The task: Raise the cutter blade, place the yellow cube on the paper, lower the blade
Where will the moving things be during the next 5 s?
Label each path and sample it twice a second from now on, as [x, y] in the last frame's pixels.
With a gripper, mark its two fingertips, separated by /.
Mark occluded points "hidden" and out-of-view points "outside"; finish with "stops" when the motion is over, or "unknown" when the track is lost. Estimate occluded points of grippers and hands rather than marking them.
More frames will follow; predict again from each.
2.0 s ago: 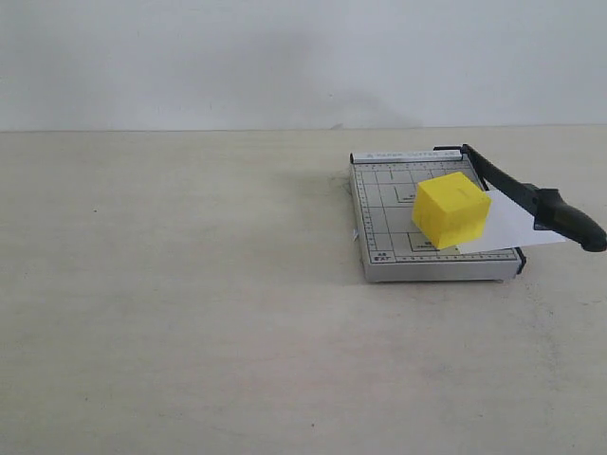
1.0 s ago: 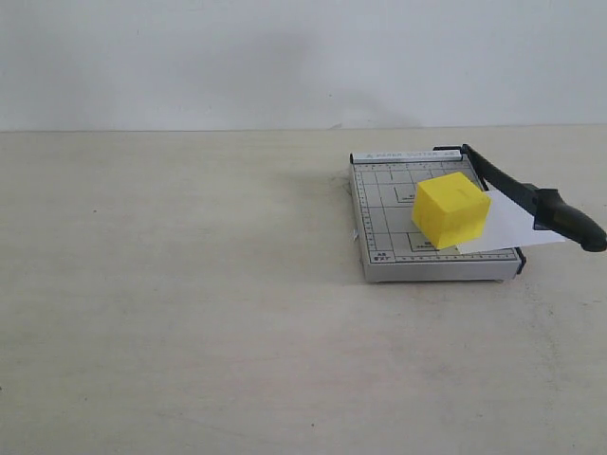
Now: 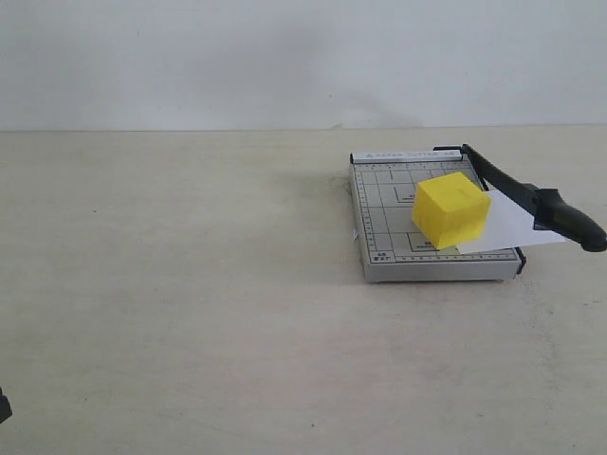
black cutter blade with handle: [539, 201] [539, 201] [539, 201] [539, 201] [539, 201] [539, 201] [539, 201] [539, 202] [537, 212] [532, 238] [531, 245]
robot's left gripper: outside/[0, 407] outside outside outside stops
robot's right gripper: outside outside outside outside [585, 165]/outside [584, 195]/outside [574, 198]/outside [573, 215]/outside [580, 219]/[605, 215] [565, 273]/[587, 271] [557, 294]/[577, 293]

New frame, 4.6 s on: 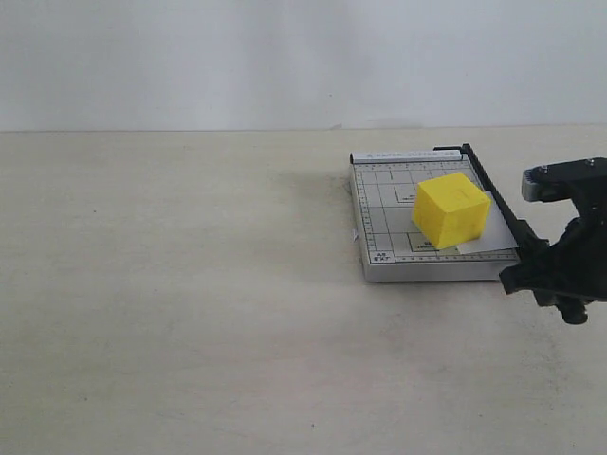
robot's right gripper: [564, 276]/[586, 275] [556, 294]/[577, 293] [549, 323]/[590, 318] [545, 307]/[598, 297] [574, 232]/outside outside outside outside outside outside outside

